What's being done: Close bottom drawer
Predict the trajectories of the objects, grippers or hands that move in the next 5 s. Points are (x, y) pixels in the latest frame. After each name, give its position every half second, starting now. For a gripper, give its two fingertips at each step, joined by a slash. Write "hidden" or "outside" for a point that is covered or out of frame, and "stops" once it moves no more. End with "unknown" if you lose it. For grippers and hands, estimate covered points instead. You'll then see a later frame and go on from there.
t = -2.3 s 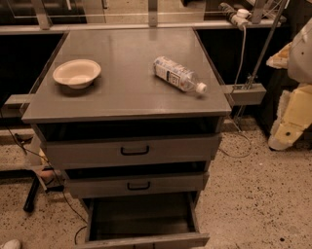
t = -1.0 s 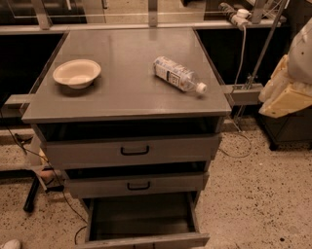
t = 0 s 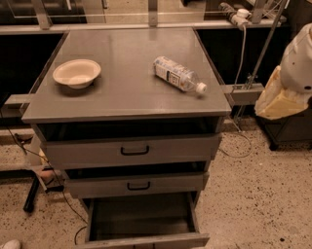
robot gripper with yellow fingers: (255, 107)/(257, 113) (243, 144)/(244, 149) (230, 181)/(232, 186) (221, 206)/(223, 211) (213, 220)/(214, 225) (190, 242)/(193, 243) (180, 247)/(183, 247) (176, 247)/(178, 247) (171, 247)/(174, 247) (169, 247)/(171, 247) (169, 247)/(171, 247)

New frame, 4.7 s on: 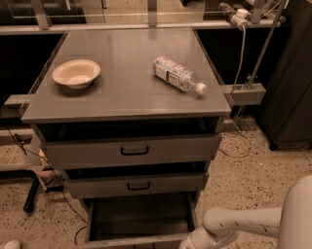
gray drawer with black handle: (142, 223) (142, 223) (142, 223) (142, 223) (142, 223) (142, 221) (141, 218) (141, 215) (141, 211) (141, 207) (141, 203)
robot gripper with yellow fingers: (169, 247)/(171, 247) (169, 247)/(171, 247) (170, 247)/(172, 247) (174, 247)/(176, 247) (175, 247)/(176, 247) (175, 243)/(176, 246) (175, 238)/(176, 242) (176, 233)/(177, 236) (175, 226)/(175, 230) (175, 219)/(175, 223) (175, 216)/(175, 220)

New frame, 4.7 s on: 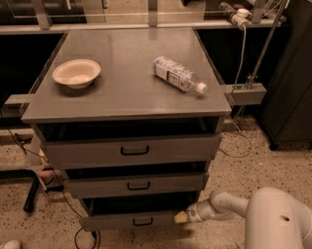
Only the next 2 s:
gray drawer with black handle: (141, 205) (141, 202) (141, 199) stops
robot gripper with yellow fingers: (175, 217)/(175, 221) (175, 215)/(175, 219) (175, 214)/(175, 218) (176, 214)/(177, 218) (181, 216)/(181, 220)

